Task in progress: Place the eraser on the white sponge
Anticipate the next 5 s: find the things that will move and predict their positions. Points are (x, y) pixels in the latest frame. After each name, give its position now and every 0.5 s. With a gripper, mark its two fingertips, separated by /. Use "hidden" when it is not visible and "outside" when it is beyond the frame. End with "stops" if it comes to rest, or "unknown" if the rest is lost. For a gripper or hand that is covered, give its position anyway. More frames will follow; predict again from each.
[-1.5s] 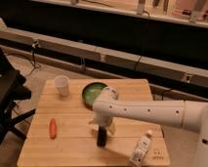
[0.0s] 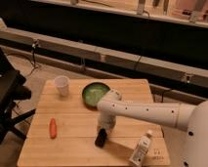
black eraser: (101, 138) (99, 131) (97, 117) (98, 108) (102, 106) (106, 104) (112, 102) (117, 102) (120, 101) (124, 101) (126, 101)
robot's right gripper: (105, 134)/(104, 134) (104, 131)/(102, 130) (101, 112)/(100, 111) (103, 103)/(101, 103) (108, 103)/(107, 102) (113, 103)/(112, 102) (116, 100)/(115, 99) (121, 100)/(120, 99) (125, 99)/(124, 99) (128, 99)/(127, 98) (130, 100)/(129, 99)

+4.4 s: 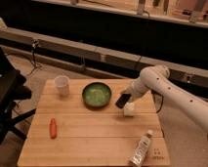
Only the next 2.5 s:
black eraser: (123, 101) (126, 101) (127, 102) (129, 103) (130, 103) (132, 104)
robot's right gripper: (127, 99)/(126, 98) (130, 100)/(129, 99) (132, 102)/(129, 98) (135, 105)/(127, 96) (136, 106)/(127, 96) (139, 108)/(126, 94)

